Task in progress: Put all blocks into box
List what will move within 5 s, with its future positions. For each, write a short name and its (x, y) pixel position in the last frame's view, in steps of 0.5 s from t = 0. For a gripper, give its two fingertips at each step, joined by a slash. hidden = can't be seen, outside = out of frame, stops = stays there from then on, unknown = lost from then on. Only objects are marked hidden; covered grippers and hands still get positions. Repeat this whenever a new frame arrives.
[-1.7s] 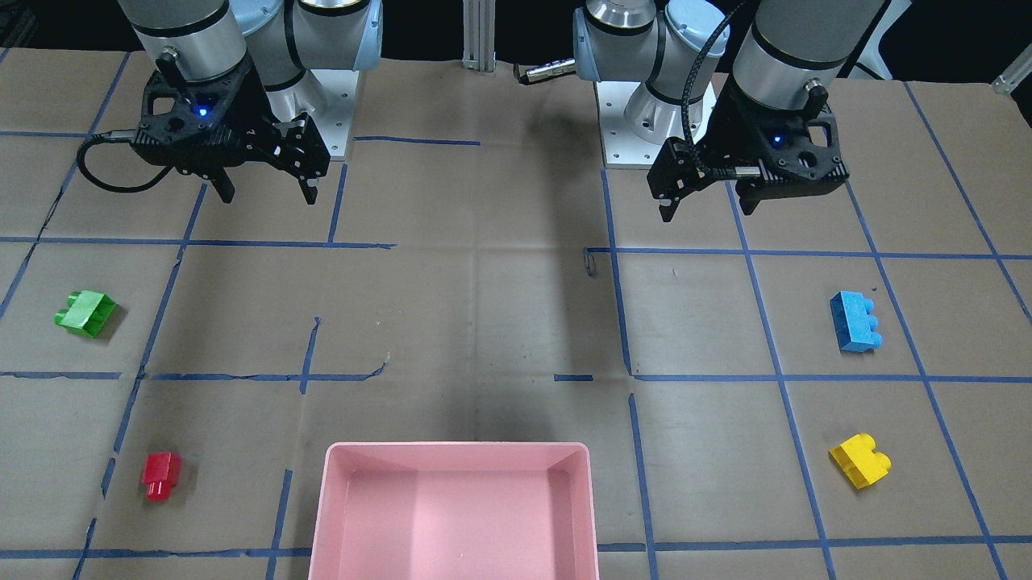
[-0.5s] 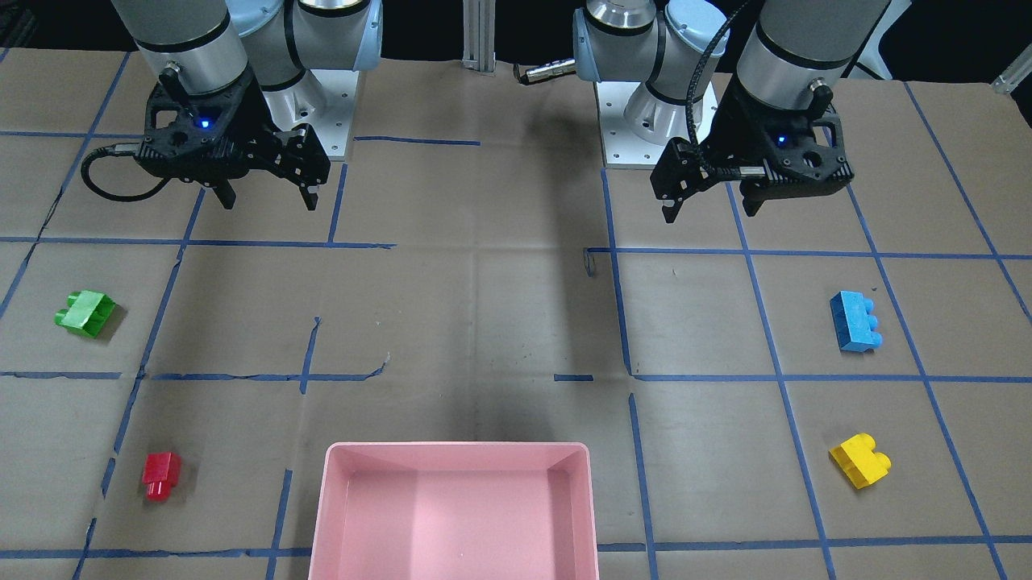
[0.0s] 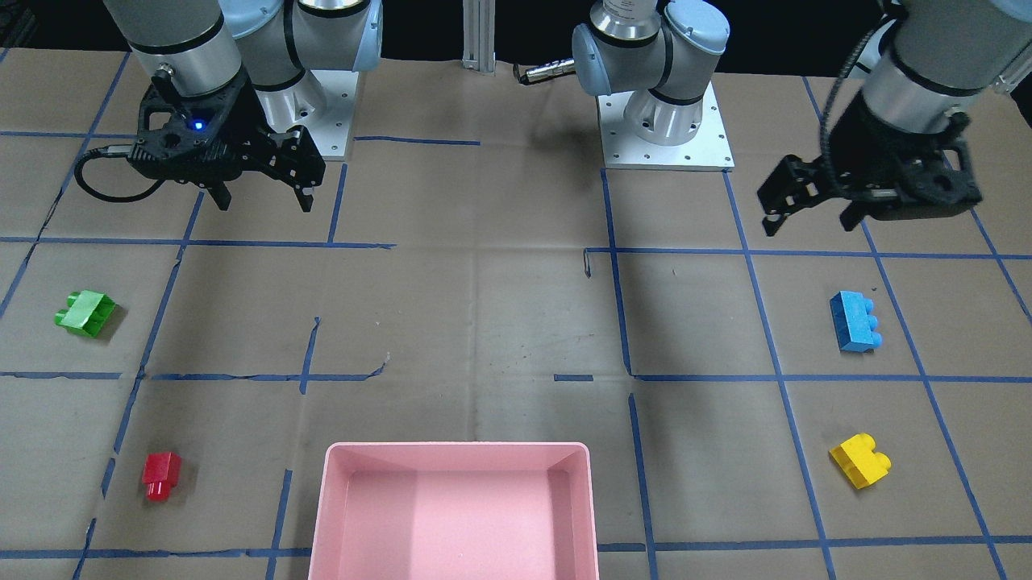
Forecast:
blue block: (856, 321) (856, 321) (856, 321) (856, 321) (856, 321) (856, 321) (856, 321) (856, 321) (856, 321) (890, 332) (866, 364)
robot's left gripper: (836, 228)/(765, 232) (955, 230)/(890, 227) (982, 253)/(922, 246) (952, 301)/(899, 293) (911, 329)/(860, 322) (897, 338)/(846, 331) (888, 340)/(839, 331) (874, 334)/(826, 326) (872, 337)/(832, 330) (899, 346)/(864, 340) (934, 376)/(894, 371)
robot's right gripper: (308, 210)/(233, 208) (259, 218)/(183, 217) (170, 222)/(91, 225) (137, 252)/(61, 260) (89, 278)/(11, 287) (85, 306)/(22, 304) (92, 312)/(35, 306) (103, 309)/(47, 303) (106, 306)/(52, 299) stops

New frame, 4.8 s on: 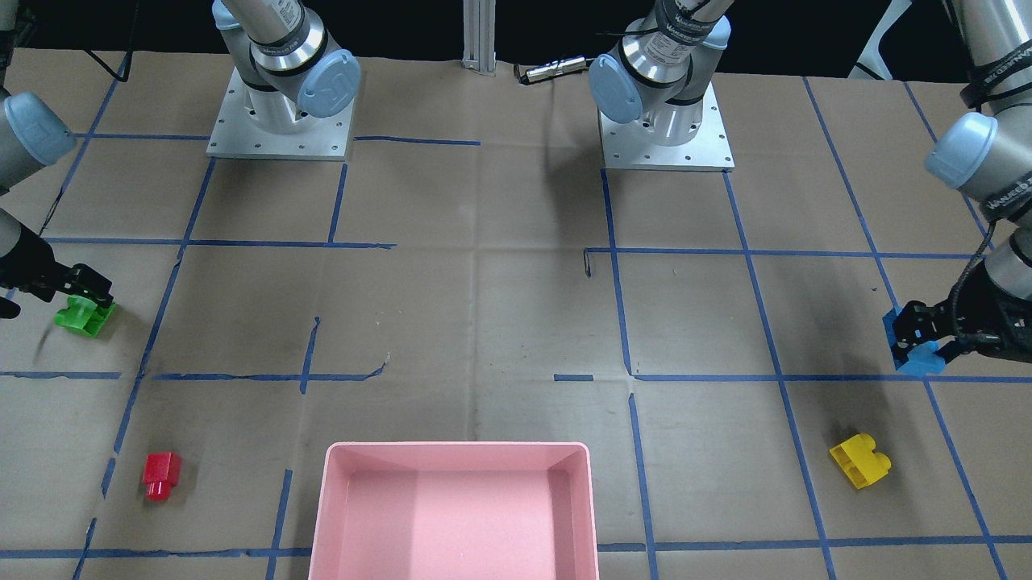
green block: (85, 313) (84, 313) (83, 313) (73, 318) (40, 337) (6, 357) (106, 458) (262, 534) (430, 570) (446, 577) (450, 578)
blue block: (914, 340) (800, 397) (687, 454) (596, 504) (571, 534) (545, 563) (542, 557) stops
robot's left gripper: (930, 361)/(891, 355) (908, 404)/(865, 402) (751, 460)/(701, 466) (613, 529)/(563, 538) (568, 551)/(518, 560) (579, 545)/(502, 563) (735, 497)/(652, 509) (905, 459)/(827, 461) (981, 455)/(915, 465) (933, 448)/(885, 473) (891, 442)/(850, 468)
robot's right gripper: (109, 304)/(55, 298) (113, 304)/(61, 298) (109, 304)/(69, 299) (110, 301)/(76, 297) (85, 304)/(49, 299) (32, 342)/outside (92, 439)/(33, 458) (316, 519)/(269, 555) (448, 551)/outside (460, 539)/outside (419, 521)/(348, 574)

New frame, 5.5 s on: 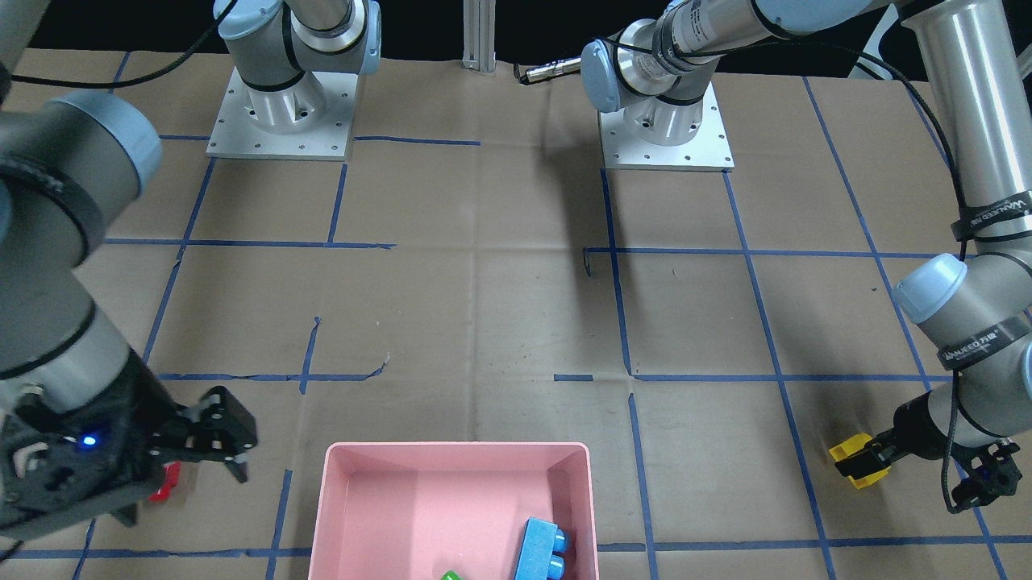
yellow block: (859, 461) (859, 461) (858, 465) (854, 479) (821, 497) (695, 529) (569, 561) (529, 558) (505, 549) (492, 545) (492, 545)
red block: (160, 475) (160, 475) (160, 475) (160, 475) (160, 475) (160, 475) (160, 475) (159, 476) (158, 477) (156, 488) (251, 533)
robot's left gripper: (878, 443)/(839, 469) (872, 448)/(841, 469) (878, 452)/(852, 469) (916, 464)/(884, 481) (829, 488)/(781, 496) (667, 521)/(616, 522) (578, 547)/(529, 549) (568, 578)/outside (662, 533)/(578, 542) (742, 393)/(660, 403) (753, 267)/(673, 273)
robot's right gripper: (236, 479)/(136, 517) (121, 472)/(25, 488) (171, 449)/(96, 459) (198, 447)/(132, 455) (191, 465)/(122, 474) (199, 468)/(131, 476) (198, 462)/(143, 468) (199, 453)/(153, 458) (186, 455)/(161, 458) (164, 467)/(138, 469) (189, 526)/(157, 535)

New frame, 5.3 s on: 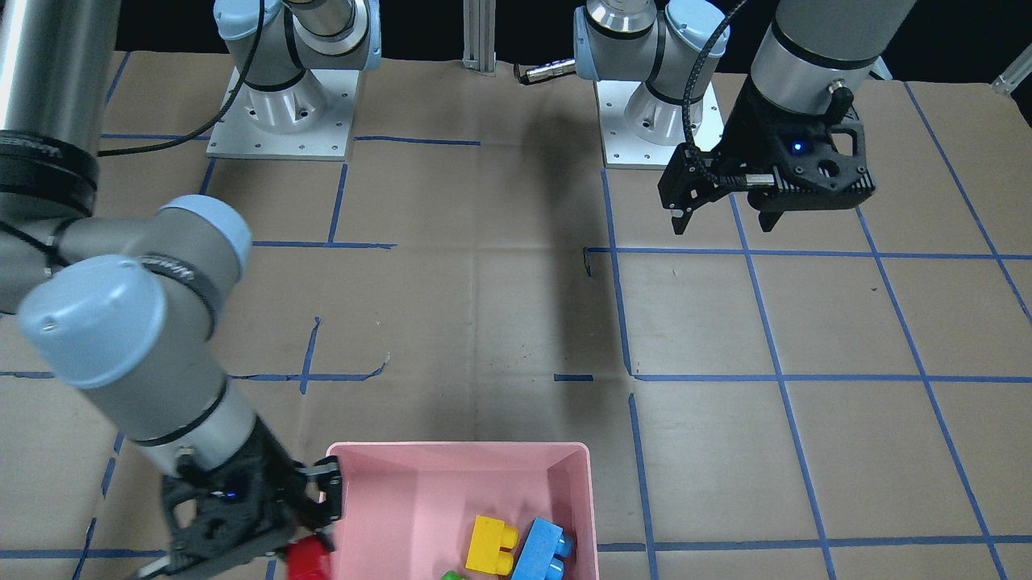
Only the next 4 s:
red block: (308, 559) (453, 548) (466, 549) (476, 550) (486, 551) stops
robot's right gripper: (323, 543)/(292, 557) (472, 525)/(444, 537) (496, 516)/(432, 543) (435, 485)/(353, 512) (329, 296)/(237, 311) (330, 155)/(251, 161) (330, 145)/(253, 150) (325, 151)/(246, 156) (326, 156)/(246, 162)

